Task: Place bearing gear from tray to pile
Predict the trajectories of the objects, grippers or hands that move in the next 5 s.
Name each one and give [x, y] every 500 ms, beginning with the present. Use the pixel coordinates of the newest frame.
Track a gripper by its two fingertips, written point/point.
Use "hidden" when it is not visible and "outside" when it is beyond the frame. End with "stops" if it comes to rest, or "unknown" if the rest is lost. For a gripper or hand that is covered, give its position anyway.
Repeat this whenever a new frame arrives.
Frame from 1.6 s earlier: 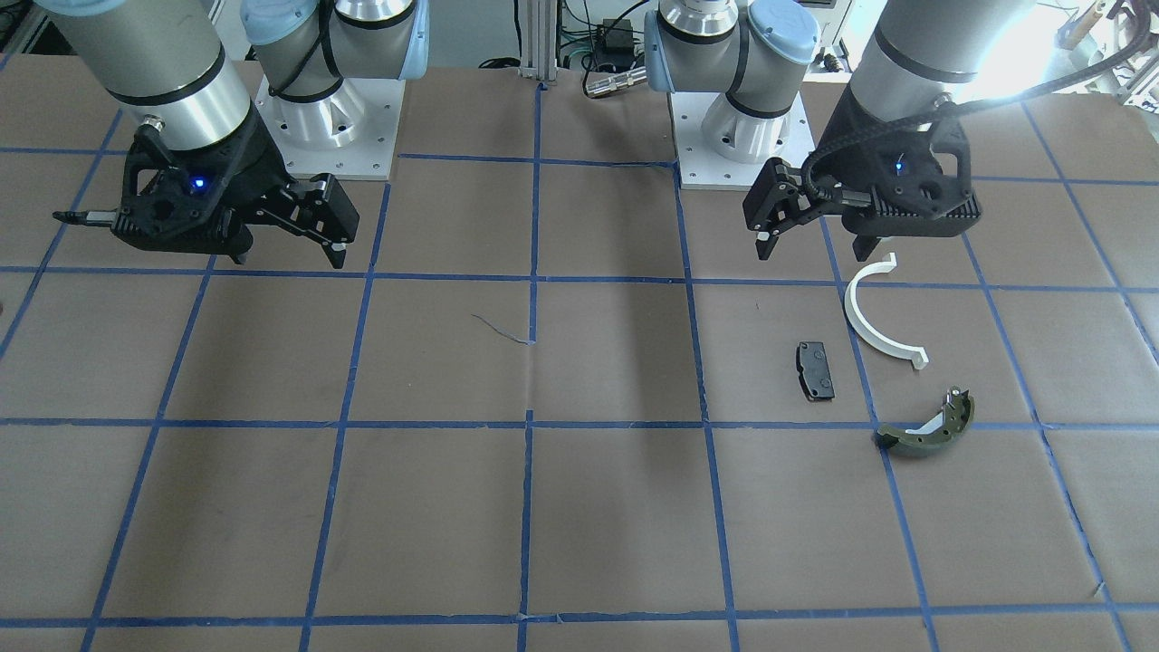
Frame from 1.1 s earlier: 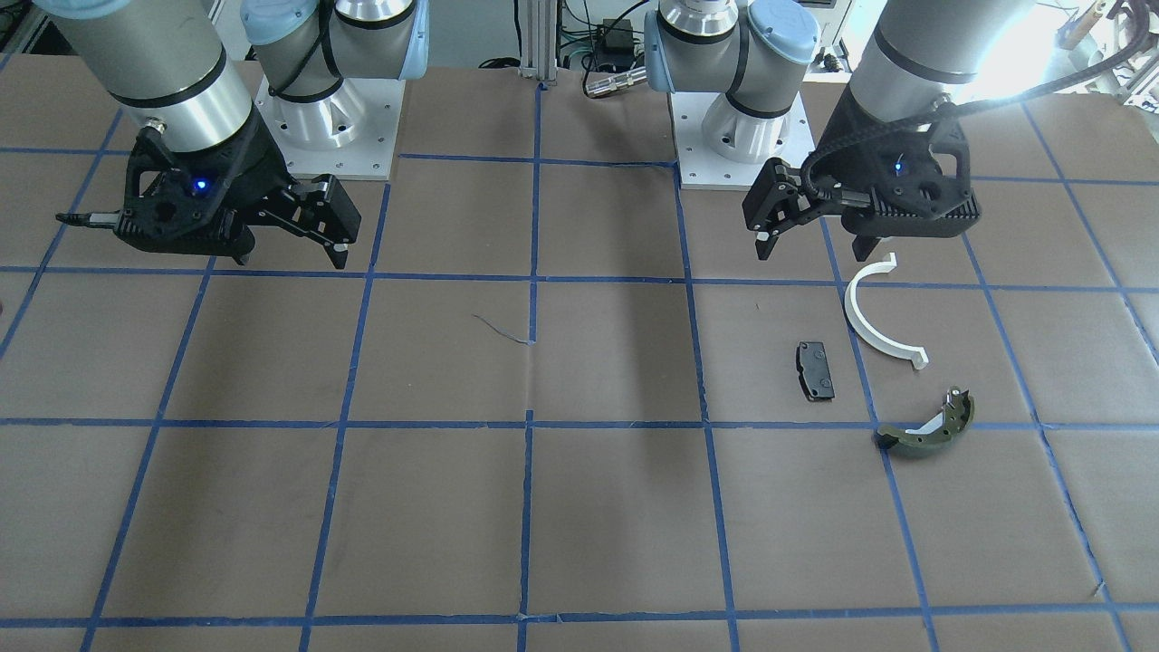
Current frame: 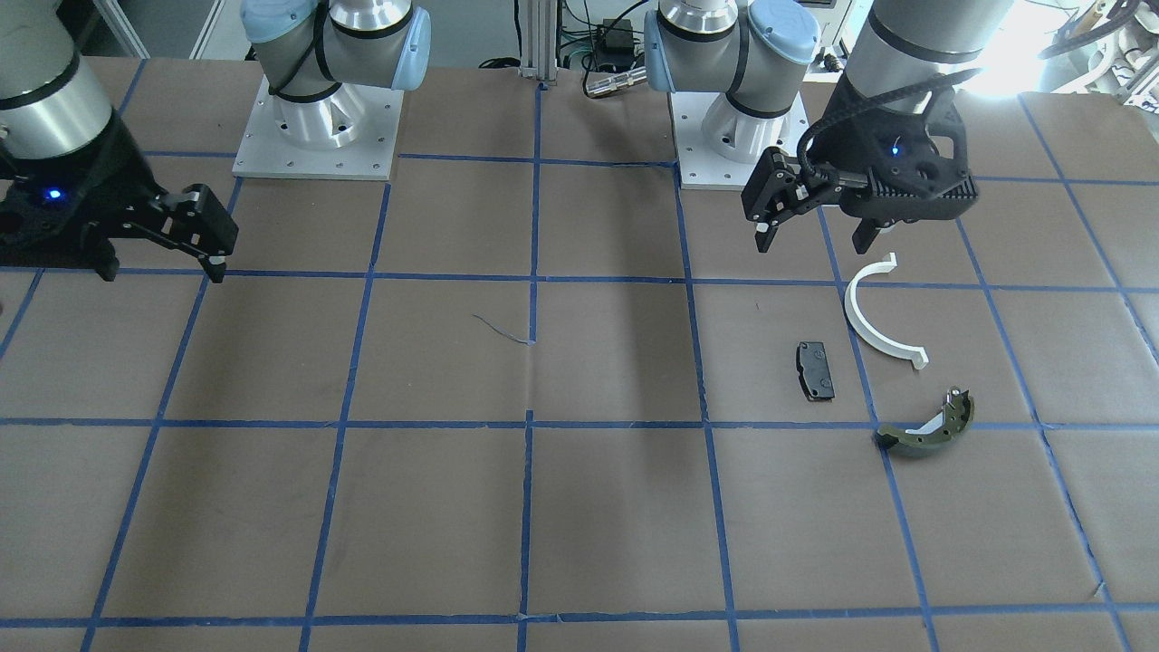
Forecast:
robot's right gripper: [216, 273]/[115, 272] [81, 280]/outside outside outside outside outside outside outside outside outside outside

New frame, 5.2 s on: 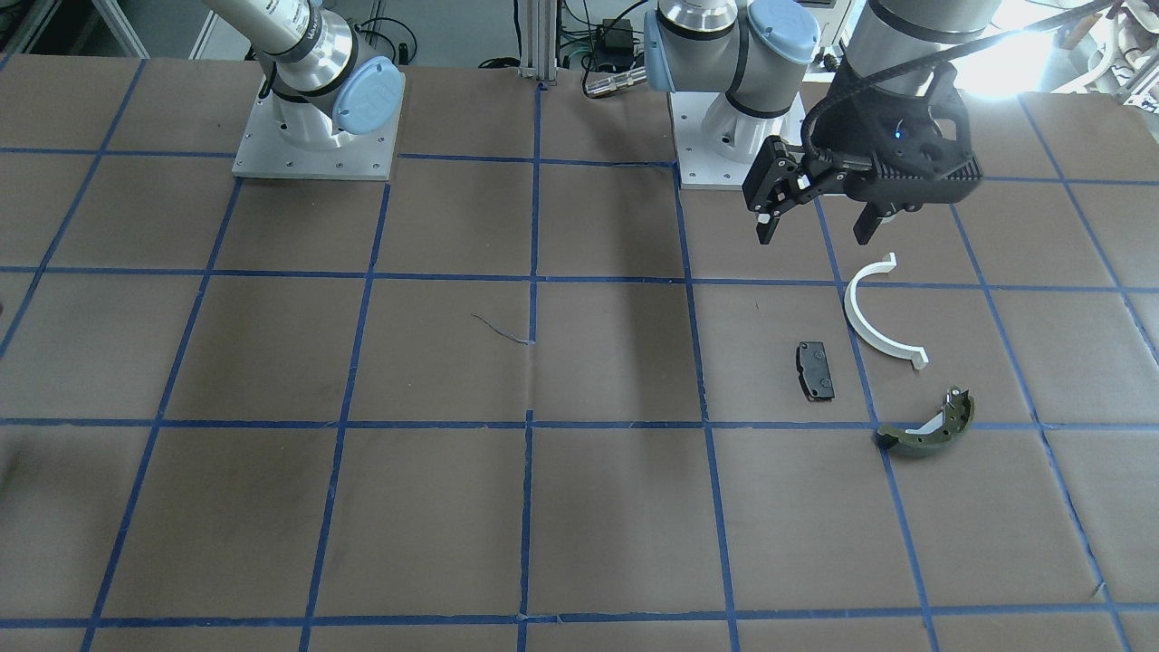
robot's left gripper: [854, 239]/[765, 239] [855, 240]/[766, 240] [856, 242]/[766, 241] [856, 242]/[766, 242] [856, 241]/[767, 241] [857, 242]/[767, 242] [847, 251]/[760, 251] [755, 305]/[680, 310] [669, 342]/[601, 340] [626, 369]/[563, 365] [609, 379]/[548, 375]
robot's right gripper: outside [43, 400]/[19, 406] [241, 408]/[219, 410] [430, 378]/[411, 377] [546, 364]/[529, 362] [573, 360]/[555, 358] [511, 378]/[444, 375] [349, 366]/[267, 373] [178, 353]/[91, 373] [25, 332]/outside outside

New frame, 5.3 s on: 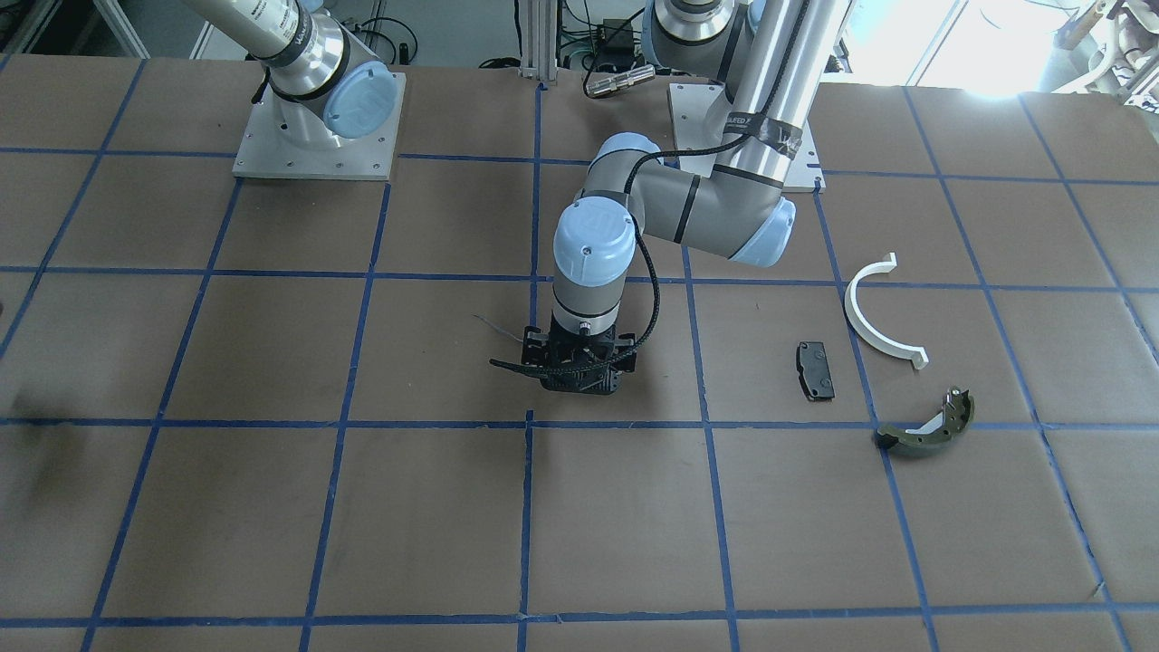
robot's left gripper: [606, 380]/[546, 376] [602, 383]/[548, 379] [600, 388]/[546, 384] [586, 393]/[546, 390] [576, 393]/[556, 391] [604, 390]/[584, 389] [705, 388]/[683, 387] [847, 390]/[826, 390] [876, 385]/[856, 384] [868, 392]/[848, 391] [872, 396]/[844, 394]
robot's right gripper: outside outside outside outside outside outside outside outside outside [230, 364]/[210, 365] [435, 339]/[418, 337]

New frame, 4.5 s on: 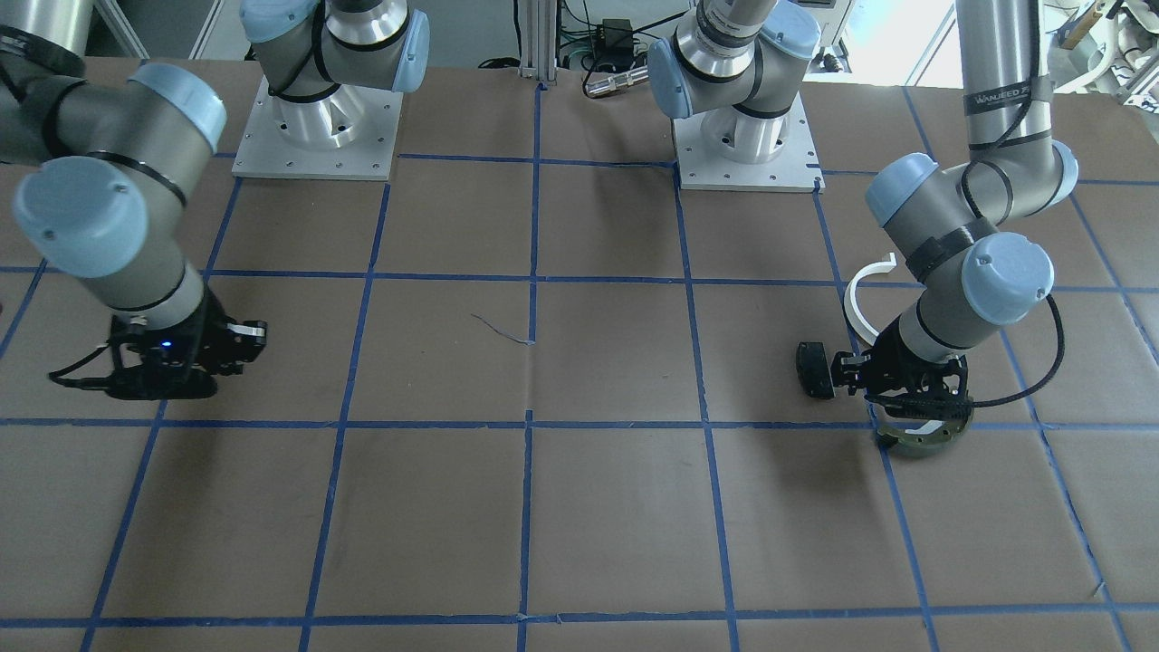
robot's left gripper: [868, 393]/[848, 391] [873, 396]/[844, 394] [894, 393]/[831, 390] [864, 377]/[798, 377] [804, 363]/[737, 368] [734, 354]/[668, 362] [651, 354]/[586, 364] [594, 363]/[532, 370] [580, 372]/[522, 376] [574, 374]/[525, 377] [571, 375]/[529, 377]
robot's right gripper: [233, 364]/[213, 365] [437, 338]/[420, 337] [526, 335]/[510, 334] [545, 350]/[522, 348] [553, 366]/[489, 361] [440, 373]/[363, 379] [338, 340]/[250, 348] [303, 294]/[208, 299] [269, 248]/[165, 248] [311, 253]/[215, 244] [335, 265]/[244, 255]

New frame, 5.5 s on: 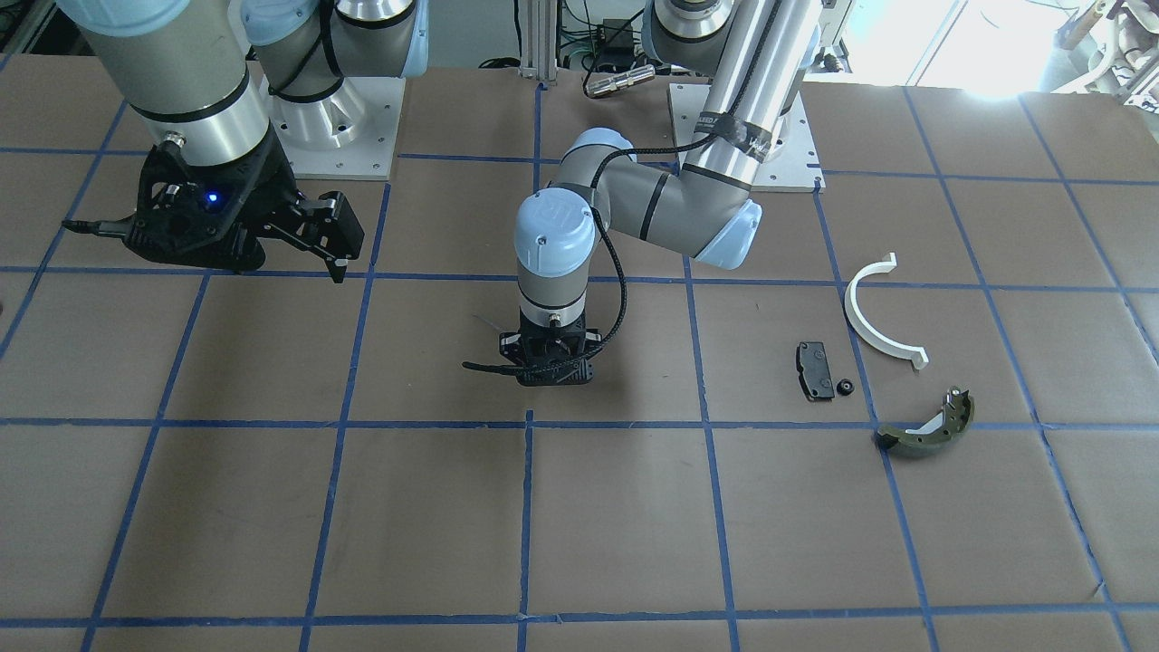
robot's left gripper: [557, 376]/[543, 377] [569, 377]/[555, 377] [690, 371]/[675, 370] [814, 364]/[799, 362] [849, 364]/[835, 363] [852, 363]/[839, 362] [869, 360]/[827, 358] [890, 353]/[825, 351] [858, 313]/[782, 317] [798, 260]/[714, 260] [792, 253]/[706, 250]

